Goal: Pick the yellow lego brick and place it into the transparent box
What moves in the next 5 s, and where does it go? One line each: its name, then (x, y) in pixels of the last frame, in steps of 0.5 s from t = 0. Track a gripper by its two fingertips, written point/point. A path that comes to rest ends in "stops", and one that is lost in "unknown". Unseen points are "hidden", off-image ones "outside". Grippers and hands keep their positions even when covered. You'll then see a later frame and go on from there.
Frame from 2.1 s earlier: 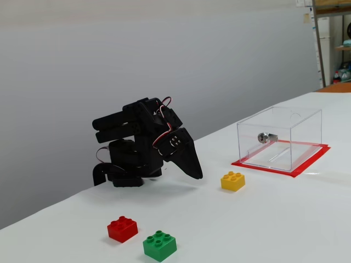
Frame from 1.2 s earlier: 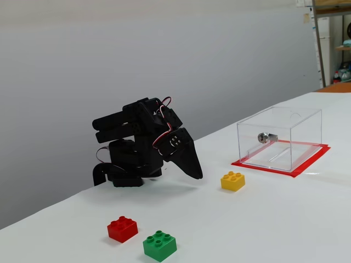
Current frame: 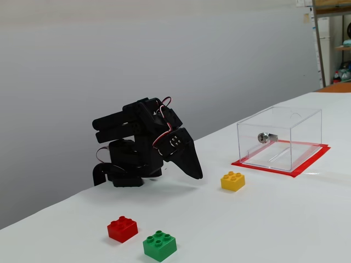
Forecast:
gripper: (200, 179)/(200, 179) (200, 179)/(200, 179) (205, 163)/(198, 170) (206, 161)/(196, 170) (221, 162)/(211, 171) (233, 165)/(224, 175) (230, 171)/(221, 182) (236, 172)/(226, 183) (233, 178)/(223, 189) stops

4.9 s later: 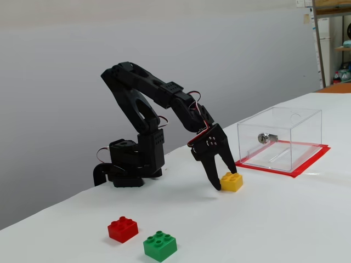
yellow lego brick: (231, 182) (232, 181) (233, 180) (243, 132) (255, 91) (274, 79) (279, 86) (278, 87) (281, 142) (295, 144) (295, 144)
gripper: (233, 178)/(223, 189) (233, 178)/(228, 184) (234, 177)/(229, 182) (243, 134)/(240, 138) (252, 81)/(252, 85) (272, 77)/(274, 80) (275, 82)/(278, 85) (274, 83)/(277, 86) (273, 83)/(282, 90) (273, 83)/(282, 90) (273, 83)/(273, 84)

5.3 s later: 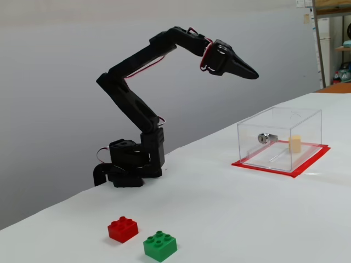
gripper: (258, 78)/(258, 78) (222, 113)/(222, 113) (213, 138)/(213, 139) (212, 162)/(212, 162) (212, 168)/(211, 168) (210, 175)/(210, 175) stops

